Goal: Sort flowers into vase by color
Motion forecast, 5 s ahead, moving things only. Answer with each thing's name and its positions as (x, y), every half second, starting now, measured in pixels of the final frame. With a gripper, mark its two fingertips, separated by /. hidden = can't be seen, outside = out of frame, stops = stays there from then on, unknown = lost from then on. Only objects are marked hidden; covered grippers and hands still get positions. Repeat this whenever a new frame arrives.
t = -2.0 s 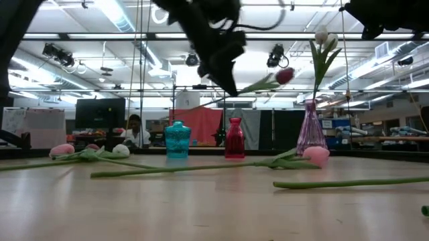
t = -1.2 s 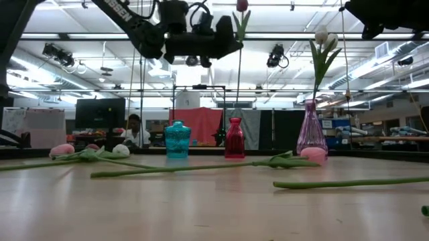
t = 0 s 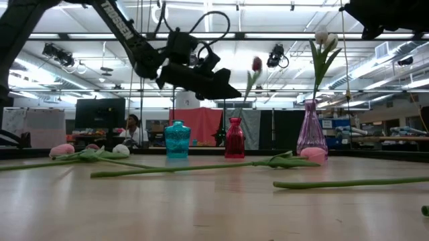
pink tulip: (224, 165) (224, 165) (224, 165) (230, 153) (247, 123) (206, 84) (183, 60) (187, 65) (190, 82) (189, 90) (187, 89)
robot's left gripper: (237, 96)/(242, 95) (232, 114)/(235, 115) (246, 152)/(254, 146) (247, 168)/(253, 168) (255, 120)/(255, 120) (199, 88)/(199, 88) (183, 49)/(183, 48) (190, 50)/(190, 50) (195, 77)/(196, 77) (191, 97)/(194, 98) (180, 81)/(185, 82)

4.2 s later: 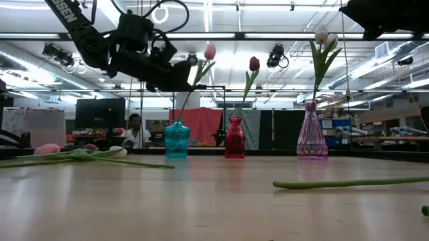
pink tulip: (98, 158) (98, 158) (98, 158) (98, 158) (98, 158) (98, 158) (98, 158) (98, 158) (111, 156) (167, 145) (187, 132)
dark red tulip: (64, 158) (64, 158) (64, 158) (64, 158) (64, 158) (64, 158) (64, 158) (64, 158) (69, 158) (95, 158) (111, 158)
white tulip: (70, 159) (70, 159) (70, 159) (70, 159) (70, 159) (70, 159) (70, 159) (70, 159) (76, 160) (105, 161) (121, 162)
robot's left gripper: (194, 90)/(194, 90) (188, 94)/(193, 95) (171, 78)/(176, 78) (162, 80)/(167, 79) (177, 55)/(179, 56) (160, 52)/(160, 50) (158, 58)/(157, 52) (156, 58)/(154, 51) (157, 47)/(155, 38) (152, 49)/(148, 41) (150, 95)/(146, 89)
robot's right gripper: (348, 5)/(343, 10) (347, 5)/(343, 11) (346, 8)/(341, 14) (340, 8)/(334, 15) (283, 49)/(281, 55) (221, 96)/(223, 99) (157, 133)/(164, 133) (158, 170)/(165, 168) (173, 173)/(173, 173) (253, 133)/(253, 133) (264, 86)/(264, 86)

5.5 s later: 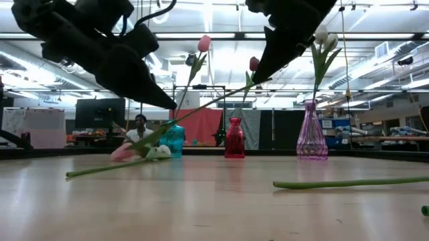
pink tulip: (182, 118) (191, 154) (192, 158) (192, 158) (192, 158) (196, 144) (229, 70) (242, 0) (231, 1) (220, 1) (213, 6)
dark red tulip: (121, 159) (121, 159) (121, 159) (121, 159) (121, 159) (130, 157) (167, 152) (158, 157) (156, 157) stops
white tulip: (127, 163) (127, 163) (127, 163) (127, 163) (127, 163) (137, 162) (178, 157) (182, 155) (187, 156) (192, 157) (193, 157)
robot's left gripper: (177, 107)/(176, 106) (165, 96)/(162, 85) (163, 86)/(161, 73) (146, 92)/(143, 81) (152, 117)/(149, 108) (166, 108)/(163, 99) (176, 86)/(171, 76) (189, 41)/(186, 28) outside (211, 24)/(208, 13) (216, 15)/(214, 3)
robot's right gripper: (257, 82)/(257, 82) (249, 70)/(249, 70) (206, 78)/(208, 79) (184, 142)/(190, 141) (178, 159)/(184, 157) (187, 163)/(187, 163) (225, 57)/(225, 57) outside outside outside outside

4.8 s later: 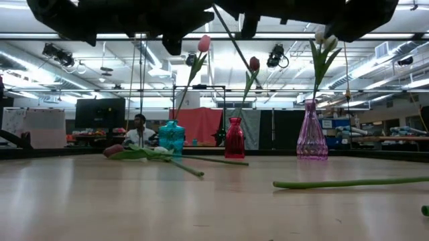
pink tulip: (213, 5) (212, 6) (213, 8) (207, 13) (225, 39) (252, 64) (242, 49) (242, 48) (241, 46) (238, 46) (193, 39)
robot's left gripper: (215, 15)/(212, 3) (217, 20)/(215, 9) (216, 10)/(216, 9) (210, 19)/(210, 19) (189, 31)/(189, 31) (193, 67)/(193, 66) (232, 57)/(232, 47) (240, 38)/(242, 26) (244, 40)/(246, 31) (245, 38)/(245, 38) (200, 26)/(200, 25)
robot's right gripper: outside outside outside outside/(196, 1) (203, 15)/(206, 21) (207, 28)/(207, 28) outside outside outside outside outside/(225, 5)

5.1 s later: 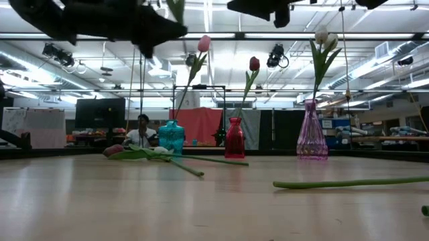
pink tulip: (182, 37) (163, 46) (169, 66) (172, 87) (170, 87) (169, 86) stops
robot's left gripper: (188, 31)/(188, 31) (167, 48)/(167, 47) (172, 63)/(173, 62) (176, 88)/(176, 88) (170, 90)/(174, 89) (151, 83)/(154, 81) (154, 59)/(154, 54) (145, 45)/(143, 39) (128, 41)/(124, 35) (129, 50)/(125, 43) (130, 53)/(127, 47)
robot's right gripper: outside/(227, 6) (215, 21)/(224, 32) (213, 22)/(222, 33) (214, 22)/(222, 33) (214, 25)/(222, 35) (217, 41)/(224, 52) (196, 46)/(203, 59) (165, 84)/(176, 92) (168, 116)/(180, 119) (172, 127)/(183, 128) (162, 156)/(172, 152)

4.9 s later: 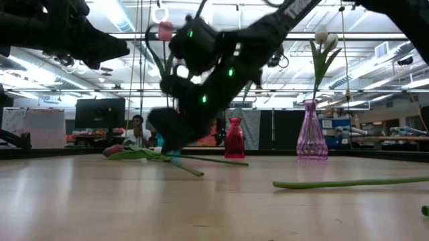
dark red tulip: (153, 157) (162, 158) (184, 131) (207, 93) (204, 47) (204, 32) (204, 34) (203, 41) (203, 46) (204, 49) (208, 49)
robot's left gripper: (130, 52)/(127, 46) (130, 54)/(127, 48) (130, 54)/(127, 48) (132, 38)/(125, 28) (155, 55)/(152, 46) (193, 36)/(189, 26) (199, 19)/(197, 8) (199, 14)/(199, 13) (208, 32)/(208, 31) (210, 33)/(210, 33) (209, 40)/(209, 39)
robot's right gripper: (163, 151)/(173, 148) (168, 157)/(171, 156) (183, 118)/(183, 118) (205, 84)/(206, 84) (203, 37)/(203, 37) (200, 23)/(201, 24) (200, 30)/(201, 30) (202, 37)/(205, 39) (200, 44)/(207, 47) (199, 58)/(208, 58) (202, 60)/(204, 60)

